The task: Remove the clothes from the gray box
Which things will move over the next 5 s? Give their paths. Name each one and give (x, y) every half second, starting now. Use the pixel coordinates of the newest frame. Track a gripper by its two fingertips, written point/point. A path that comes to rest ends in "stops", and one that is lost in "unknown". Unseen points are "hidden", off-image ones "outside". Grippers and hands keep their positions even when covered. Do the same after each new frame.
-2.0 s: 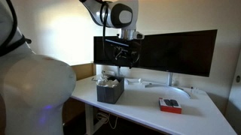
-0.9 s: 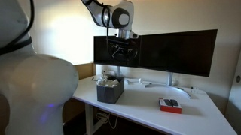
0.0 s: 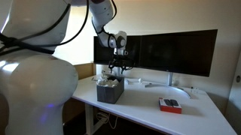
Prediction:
gripper: (122, 74)/(112, 73) (116, 79)/(107, 78) (114, 87)/(104, 86) (110, 87)/(103, 86) (108, 83)/(107, 83) (109, 79)/(108, 79) (112, 67)/(111, 67) (112, 76)/(107, 75) (112, 84)/(103, 83) (108, 87)/(101, 86) (106, 87)/(104, 87)

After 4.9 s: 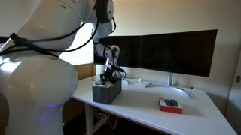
white cloth: (104, 85) (104, 84) (107, 76) (107, 69) (100, 63) (93, 58) (88, 71) (85, 84) (85, 88) stops
gripper: (107, 87)/(103, 86) (106, 87)/(104, 87) (108, 76)/(106, 76) (111, 56)/(109, 56) (103, 44)/(102, 44) (93, 44)/(92, 44) (85, 47)/(83, 46) (89, 46)/(85, 46) (106, 55)/(100, 55) (113, 68)/(106, 68) (116, 75)/(108, 76)

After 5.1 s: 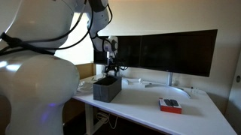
khaki garment: hidden hidden hidden hidden hidden hidden (109, 83) (108, 71) (107, 59) (104, 48) (92, 53)
gripper: (115, 77)/(107, 77) (113, 85)/(104, 87) (112, 92)/(103, 95) (111, 94)/(105, 96) (110, 94)/(108, 95) (110, 93)/(110, 93) (113, 81)/(113, 81) (118, 59)/(117, 59) (118, 43)/(118, 43) (107, 37)/(107, 37) (93, 41)/(93, 41)

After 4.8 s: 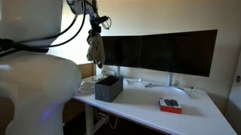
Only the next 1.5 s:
khaki garment: (96, 50) (87, 57) (87, 64) (89, 79)
gripper: (98, 38)/(98, 38) (88, 46)/(87, 46) (88, 50)/(87, 51) (93, 49)/(89, 50)

